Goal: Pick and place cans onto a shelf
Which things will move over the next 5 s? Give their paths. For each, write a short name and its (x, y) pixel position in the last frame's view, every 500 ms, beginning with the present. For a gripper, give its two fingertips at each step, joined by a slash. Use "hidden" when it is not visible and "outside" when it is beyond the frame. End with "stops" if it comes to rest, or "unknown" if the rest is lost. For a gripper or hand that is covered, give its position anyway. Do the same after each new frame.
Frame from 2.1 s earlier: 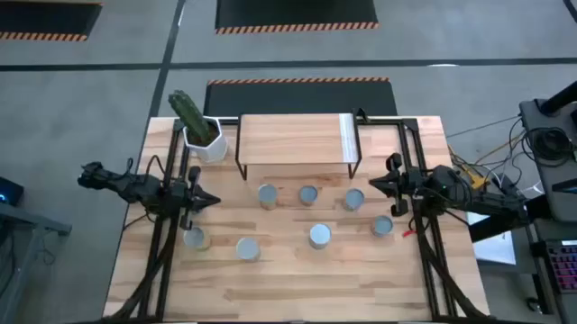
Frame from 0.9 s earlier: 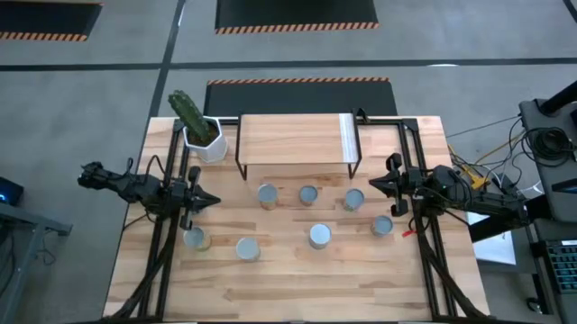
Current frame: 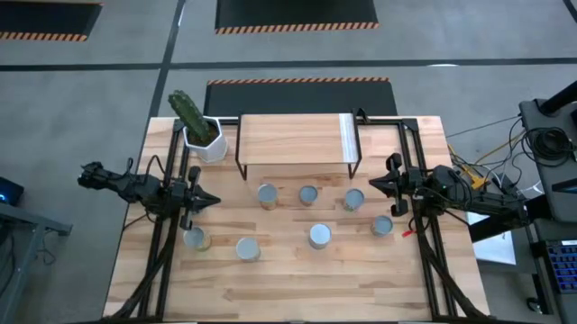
robot's left gripper: (221, 201)/(221, 201) (221, 201)/(221, 201) (221, 201)/(221, 201) (221, 201)/(221, 201) (221, 201)/(221, 201) (207, 186)/(207, 186) (200, 179)/(200, 179) (220, 187)/(220, 187) (234, 193)/(234, 193) stops
robot's right gripper: (364, 184)/(364, 184) (364, 184)/(364, 184) (364, 184)/(364, 184) (364, 184)/(364, 184) (364, 184)/(364, 184) (366, 176)/(366, 176) (367, 167)/(367, 167) (353, 167)/(353, 167) (343, 191)/(343, 191) (338, 215)/(338, 215) (335, 233)/(335, 233)

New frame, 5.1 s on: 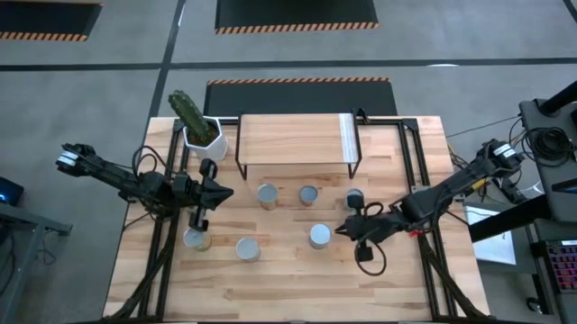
tin can with colorful label: (319, 237) (319, 237) (319, 236) (319, 235) (318, 235) (315, 235) (310, 229) (302, 207) (296, 184) (290, 161) (285, 152)
robot's left gripper: (233, 192)/(233, 192) (233, 191)/(233, 191) (232, 191)/(232, 191) (233, 187)/(233, 187) (233, 187)/(233, 187) (234, 188)/(234, 188) (245, 197)/(245, 197) (252, 202)/(252, 202) (255, 205)/(255, 205) (262, 209)/(262, 209) (261, 209)/(261, 209)
robot's right gripper: (335, 233)/(335, 233) (330, 234)/(330, 224) (325, 241)/(325, 216) (324, 247)/(323, 223) (321, 243)/(320, 222) (318, 242)/(316, 224) (314, 241)/(313, 223) (303, 201)/(304, 182) (298, 163)/(302, 145) (293, 160)/(297, 143) (286, 158)/(290, 141)

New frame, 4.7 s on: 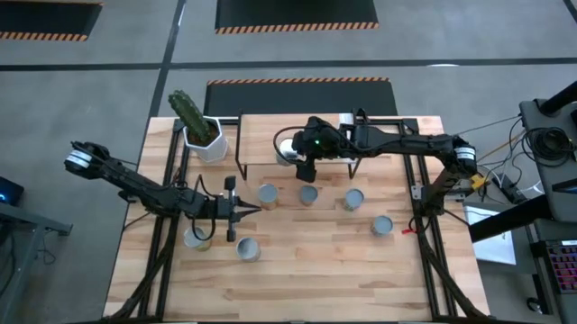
tin can with colorful label: (288, 152) (283, 151) (281, 151) (281, 151) (281, 151) (281, 151) (281, 151) (279, 151) (276, 151) (273, 149) (270, 142)
robot's left gripper: (262, 209)/(262, 209) (261, 208)/(261, 208) (261, 208)/(261, 208) (257, 213)/(257, 213) (252, 213)/(252, 213) (243, 208)/(243, 208) (240, 207)/(240, 207) (237, 193)/(237, 193) (240, 195)/(240, 195) stops
robot's right gripper: (289, 159)/(293, 141) (284, 158)/(289, 141) (284, 156)/(289, 136) (305, 151)/(307, 133) (318, 156)/(320, 146) (314, 156)/(314, 154) (301, 155)/(301, 155) (290, 155)/(290, 155) (288, 164)/(289, 164) (279, 158)/(279, 158) (279, 146)/(279, 146)

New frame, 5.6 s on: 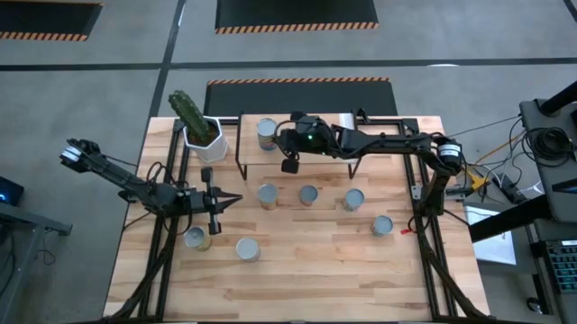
tin can with colorful label: (267, 134) (266, 134) (261, 127) (259, 122) stops
robot's left gripper: (242, 197)/(242, 197) (242, 197)/(242, 197) (242, 197)/(242, 197) (242, 197)/(242, 197) (242, 197)/(242, 197) (247, 183)/(247, 183) (263, 166)/(263, 166) (266, 146)/(266, 146) (261, 122)/(261, 122) (259, 118)/(259, 118) (258, 118)/(258, 118)
robot's right gripper: (273, 139)/(273, 139) (275, 143)/(275, 143) (266, 137)/(266, 137) (266, 127)/(266, 127) (262, 122)/(262, 122) (281, 137)/(281, 137) (313, 184)/(313, 184) (330, 188)/(330, 188) stops

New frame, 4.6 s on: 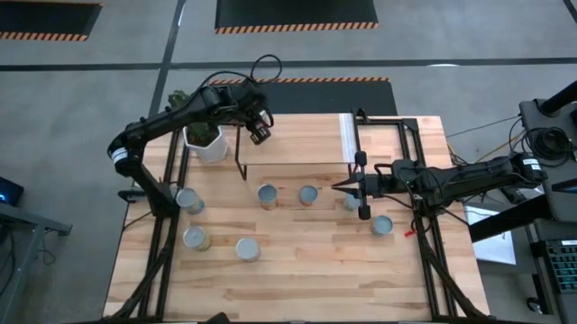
robot's left gripper: (259, 118)/(259, 118) (257, 118)/(257, 118) (255, 106)/(255, 106) (256, 109)/(256, 109) (254, 110)/(254, 110) (253, 108)/(253, 108) (261, 118)/(261, 118) (283, 185)/(283, 185) (258, 184)/(258, 184) (247, 179)/(247, 179) (247, 179)/(247, 179)
robot's right gripper: (331, 187)/(331, 187) (331, 187)/(331, 187) (331, 187)/(331, 187) (331, 187)/(331, 187) (331, 186)/(331, 186) (331, 186)/(331, 186) (331, 186)/(331, 186) (331, 184)/(331, 184) (333, 200)/(333, 200) (320, 202)/(320, 202) (301, 206)/(301, 206)

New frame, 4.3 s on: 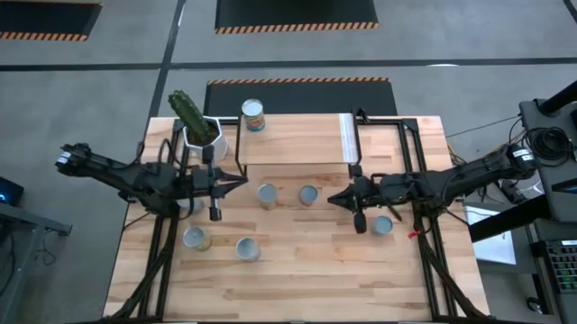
tin can with pale label: (248, 249) (248, 249) (248, 249) (248, 249) (248, 249) (248, 249) (248, 249) (249, 248) (252, 243) (260, 209) (268, 165)
robot's right gripper: (327, 201)/(327, 201) (311, 204)/(311, 204) (285, 214)/(285, 214) (261, 237)/(261, 237) (251, 242)/(251, 242) (250, 247)/(248, 238) (252, 259)/(246, 236) (252, 258)/(246, 235) (252, 257)/(247, 240) (264, 231)/(258, 210) (271, 160)/(271, 141)

